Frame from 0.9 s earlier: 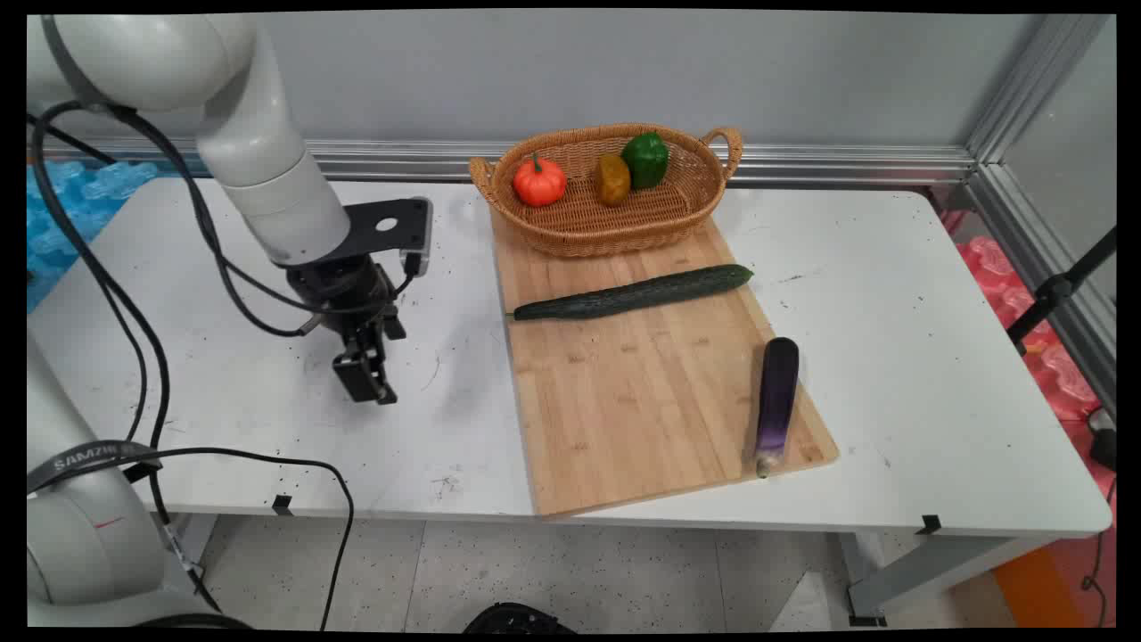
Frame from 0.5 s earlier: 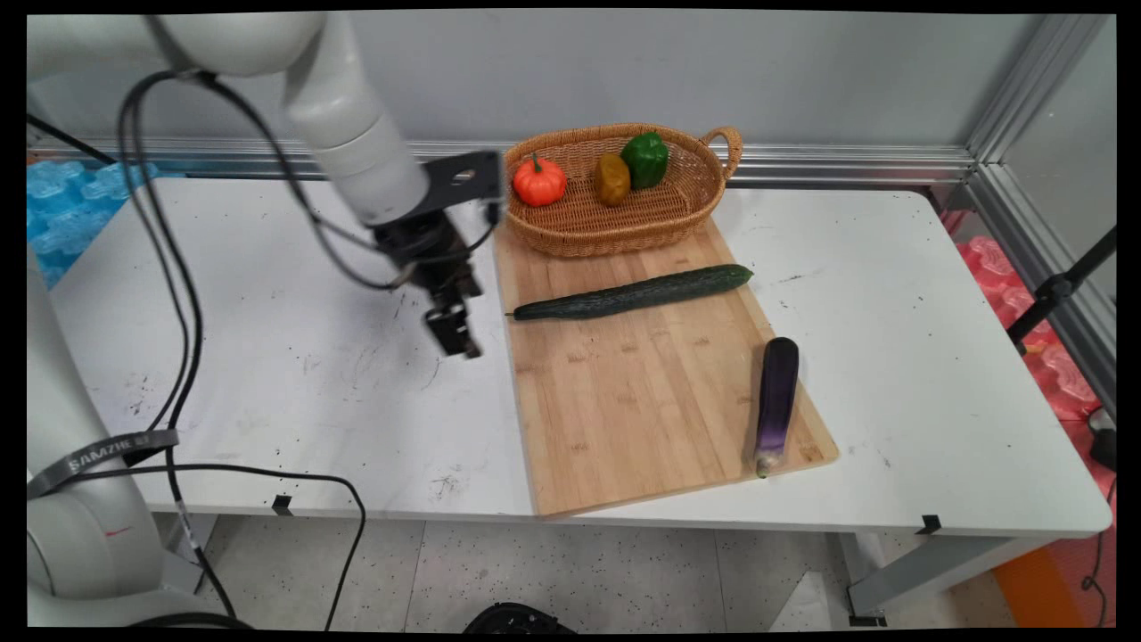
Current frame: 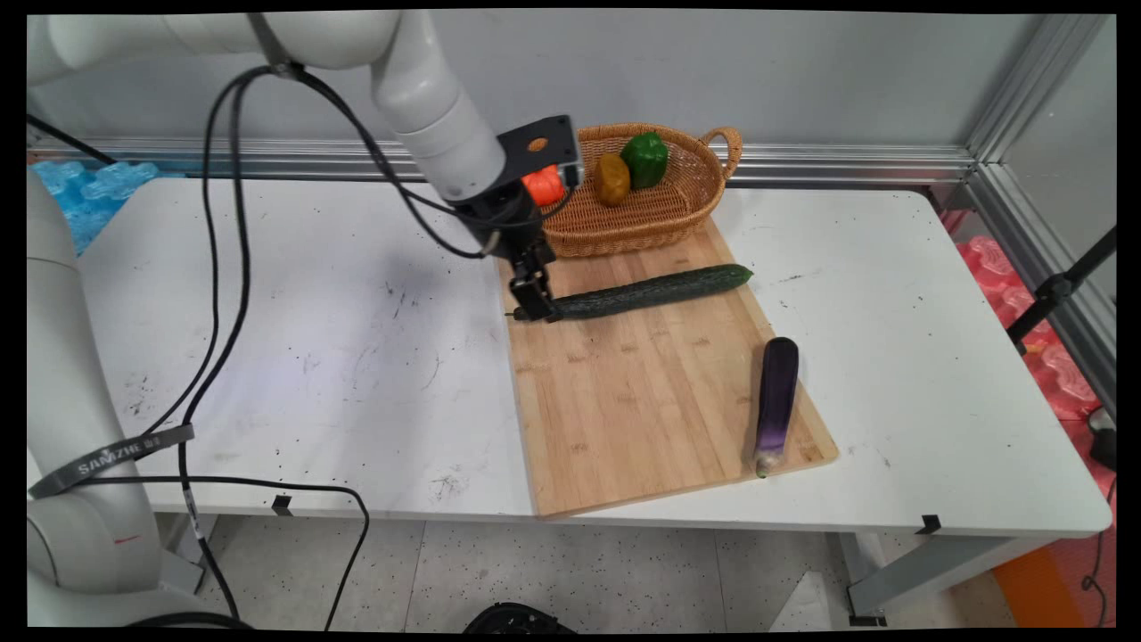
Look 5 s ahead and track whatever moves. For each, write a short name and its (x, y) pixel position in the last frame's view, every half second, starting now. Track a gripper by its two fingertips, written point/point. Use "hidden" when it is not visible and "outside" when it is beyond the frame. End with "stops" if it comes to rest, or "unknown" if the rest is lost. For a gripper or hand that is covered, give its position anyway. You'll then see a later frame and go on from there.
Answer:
green cucumber: (633, 294) (633, 294) (633, 294) (634, 295) (643, 302) (667, 282) (686, 222) (680, 196) (672, 176) (665, 176) (662, 180)
robot gripper: (551, 319)/(547, 262) (583, 321)/(576, 265) (596, 325)/(588, 276) (608, 327)/(600, 290) (613, 325)/(605, 297) (633, 303)/(626, 278) (647, 242)/(640, 219) (643, 216)/(636, 193) (636, 195)/(629, 172) stops

